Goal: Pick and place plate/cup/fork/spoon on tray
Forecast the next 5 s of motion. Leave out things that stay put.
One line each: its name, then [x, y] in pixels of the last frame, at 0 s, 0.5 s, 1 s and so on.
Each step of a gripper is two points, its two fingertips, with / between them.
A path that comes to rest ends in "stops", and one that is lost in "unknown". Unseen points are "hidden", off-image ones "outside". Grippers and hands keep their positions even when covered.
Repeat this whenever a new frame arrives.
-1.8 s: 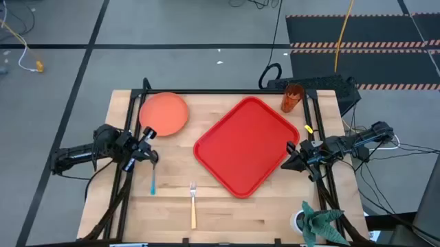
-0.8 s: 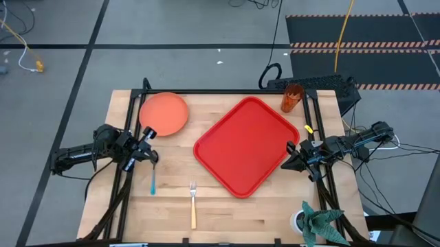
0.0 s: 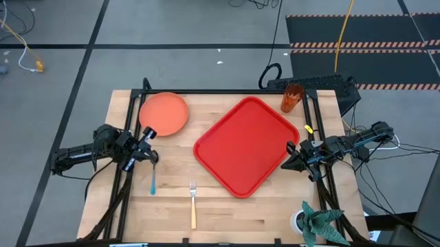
robot's left gripper: [154, 158]/[153, 159] [154, 158]/[153, 159] [154, 158]/[153, 159] [150, 157]/[149, 158] [151, 151]/[151, 152] [174, 129]/[173, 133] [183, 120]/[186, 129] [192, 120]/[195, 127] [196, 123]/[198, 130] [195, 124]/[197, 131] [194, 126]/[196, 133]
robot's right gripper: [280, 169]/[280, 169] [280, 169]/[280, 169] [280, 169]/[280, 169] [287, 164]/[287, 164] [284, 139]/[284, 139] [265, 129]/[266, 126] [249, 125]/[252, 119] [262, 99]/[267, 91] [280, 86]/[286, 80] [283, 92]/[289, 87] [284, 103]/[289, 99]

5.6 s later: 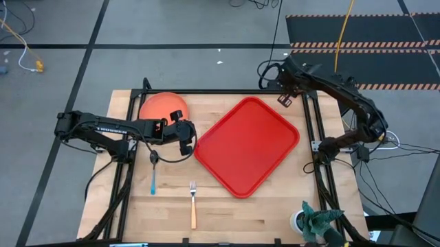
amber plastic cup: [284, 87] [261, 93] [254, 97] stops
orange plate: [164, 114] [164, 114] [164, 114] [164, 114] [164, 114] [164, 114] [164, 114] [164, 114] [169, 106] [211, 129] [231, 138]
robot's left gripper: [194, 126]/[196, 133] [195, 125]/[197, 132] [195, 125]/[197, 132] [195, 125]/[197, 132] [191, 126]/[194, 133] [170, 121]/[174, 127] [173, 126]/[177, 133] [176, 129]/[177, 132] [182, 123]/[182, 123] [211, 153]/[211, 153] [235, 162]/[235, 162]
robot's right gripper: [288, 91]/[288, 91] [260, 103]/[260, 103] [252, 104]/[252, 103] [252, 103]/[252, 103] [251, 105]/[252, 101] [254, 91]/[257, 84] [264, 89]/[268, 82] [271, 97]/[274, 90] [277, 93]/[281, 85] [288, 97]/[293, 90] [295, 102]/[299, 95]

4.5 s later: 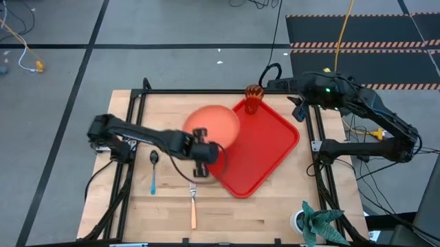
orange plate: [211, 129] [231, 138] [241, 144] [245, 147] [248, 150] [245, 155] [246, 155] [246, 155] [246, 153] [247, 151] [248, 148]
robot's left gripper: [211, 153]/[211, 153] [235, 162]/[235, 162] [237, 166]/[237, 167] [241, 166]/[240, 172] [237, 162]/[236, 169] [223, 167]/[222, 173] [223, 157]/[221, 164] [235, 168]/[234, 175] [234, 172]/[232, 179] [233, 169]/[232, 175] [239, 155]/[238, 161]
robot's right gripper: [288, 97]/[293, 90] [295, 102]/[299, 95] [292, 106]/[296, 99] [292, 106]/[295, 99] [293, 108]/[296, 101] [293, 108]/[296, 101] [293, 108]/[297, 101] [293, 109]/[296, 102] [290, 118]/[293, 112] [288, 116]/[291, 110] [287, 115]/[290, 108]

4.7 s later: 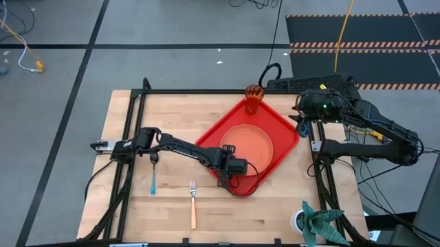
amber plastic cup: [253, 99] [253, 99] [253, 99] [253, 99] [253, 99] [253, 99] [253, 99] [253, 99] [258, 104] [274, 115] [279, 121]
orange plate: [247, 150] [249, 147] [251, 144] [252, 141] [252, 141] [252, 141] [252, 141] [252, 141] [250, 146] [256, 154] [251, 155]
red tray: [246, 147] [246, 147] [246, 147] [246, 147] [246, 147] [246, 147] [246, 147] [245, 146] [245, 150] [252, 156] [248, 155]
robot's left gripper: [232, 162]/[231, 168] [237, 156]/[236, 162] [234, 152]/[234, 158] [227, 145]/[226, 152] [222, 170]/[219, 177] [218, 182]/[214, 188] [221, 179]/[218, 185] [216, 173]/[214, 176] [209, 172]/[206, 174] [208, 170]/[206, 170] [200, 161]/[198, 161]
robot's right gripper: [287, 115]/[291, 109] [288, 116]/[291, 109] [287, 115]/[290, 109] [287, 118]/[290, 111] [292, 120]/[295, 114] [290, 121]/[294, 115] [290, 121]/[294, 115] [288, 120]/[292, 114] [288, 120]/[292, 114] [288, 120]/[292, 114] [290, 125]/[294, 119]

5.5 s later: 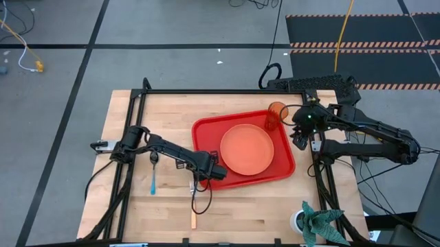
amber plastic cup: [276, 116] [267, 107] [267, 106] [267, 106] [267, 106] [267, 106] [269, 109] [263, 115] stops
orange plate: [247, 150] [245, 143] [245, 143] [245, 143] [245, 143] [245, 143] [245, 144] [234, 148] stops
red tray: [243, 149] [241, 144] [241, 144] [241, 144] [241, 144] [241, 144] [241, 145] [231, 148] stops
robot's left gripper: [196, 154]/[194, 154] [197, 151]/[192, 155] [195, 149]/[197, 157] [204, 153]/[208, 158] [210, 139]/[215, 144] [199, 121]/[205, 126] [185, 118]/[191, 121] [180, 121]/[186, 124] [178, 124]/[185, 127] [170, 133]/[175, 137] [175, 141]/[179, 145]
robot's right gripper: [289, 136]/[292, 131] [293, 139]/[297, 134] [292, 133]/[297, 129] [287, 133]/[292, 128] [287, 141]/[292, 137] [283, 144]/[288, 141] [284, 151]/[289, 147] [271, 161]/[275, 158] [274, 153]/[278, 150] [273, 155]/[276, 151] [263, 151]/[261, 145]

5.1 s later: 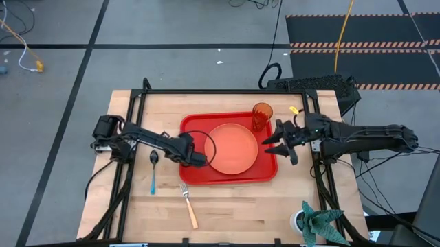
robot's left gripper: [172, 144]/[177, 148] [174, 151]/[180, 153] [180, 157]/[187, 159] [177, 156]/[183, 159] [181, 154]/[187, 156] [181, 149]/[187, 152] [182, 146]/[186, 148] [184, 145]/[184, 145] [184, 143]/[184, 143] [190, 146]/[190, 146] [186, 143]/[187, 144]
robot's right gripper: [265, 151]/[262, 144] [264, 144]/[263, 136] [267, 139]/[266, 130] [267, 133]/[268, 124] stops

